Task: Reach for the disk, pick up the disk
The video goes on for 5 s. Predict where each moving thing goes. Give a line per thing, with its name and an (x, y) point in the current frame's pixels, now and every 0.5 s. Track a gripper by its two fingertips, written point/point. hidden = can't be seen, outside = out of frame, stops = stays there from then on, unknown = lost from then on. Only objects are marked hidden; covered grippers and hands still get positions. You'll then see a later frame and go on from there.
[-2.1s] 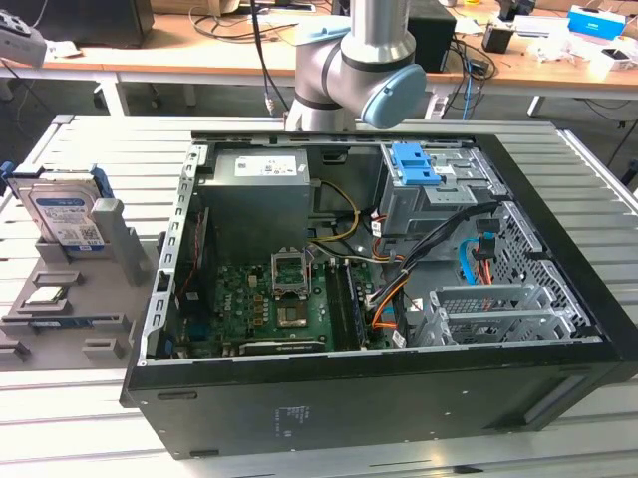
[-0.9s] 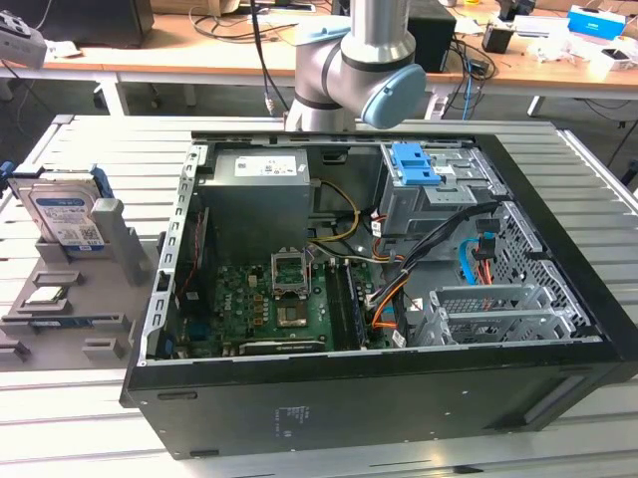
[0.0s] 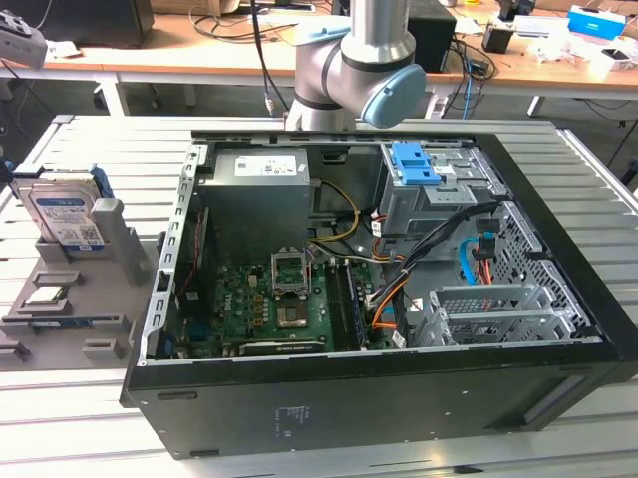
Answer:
gripper: outside (2, 179)/outside (9, 172)/outside (12, 167)/outside (16, 164)/(2, 182) (21, 159)/(8, 176) (27, 160)/(15, 177) (32, 163)/(20, 180) (36, 166)/(25, 182) (40, 172)/(29, 189) (43, 178)/(33, 195)

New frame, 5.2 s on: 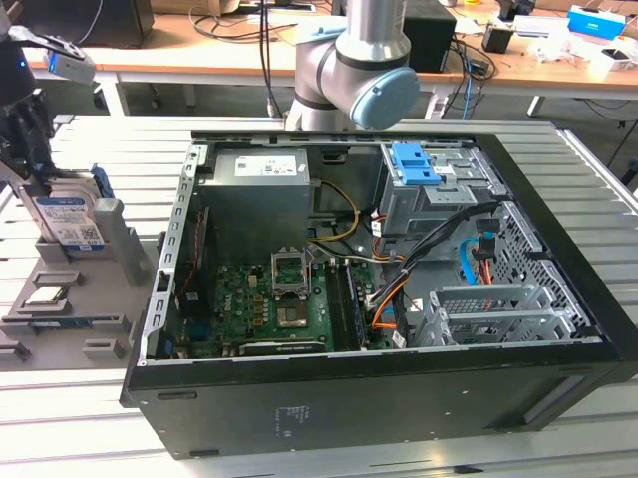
hard disk in blue caddy: (65, 210) (66, 210) (66, 209) (67, 209) (68, 208) (67, 207) (66, 206) (66, 204) (64, 195) (61, 187) (58, 180)
gripper: (45, 181)/(35, 198) (46, 185)/(37, 202) (49, 190)/(40, 207) (50, 193)/(41, 210) (49, 195)/(42, 209) (49, 195)/(42, 209) (49, 194)/(42, 208) (47, 190)/(39, 204) (45, 178)/(38, 192) (41, 171)/(34, 185) (36, 161)/(28, 174)

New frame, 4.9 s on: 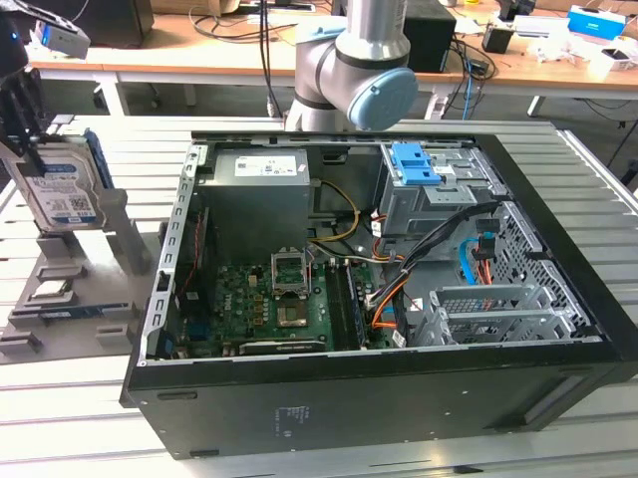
hard disk in blue caddy: (59, 181) (56, 173) (54, 166) (53, 162) (52, 158) (51, 156) (50, 154) (49, 150) (48, 146) (47, 143) (46, 140)
gripper: (37, 163)/(29, 176) (32, 153)/(23, 166) (28, 147)/(20, 160) (26, 143)/(18, 156) (24, 139)/(15, 152) (23, 137)/(14, 150) (21, 134)/(12, 148) (20, 132)/(11, 145) (17, 127)/(8, 140) (14, 122)/(5, 135) (12, 117)/(2, 130)

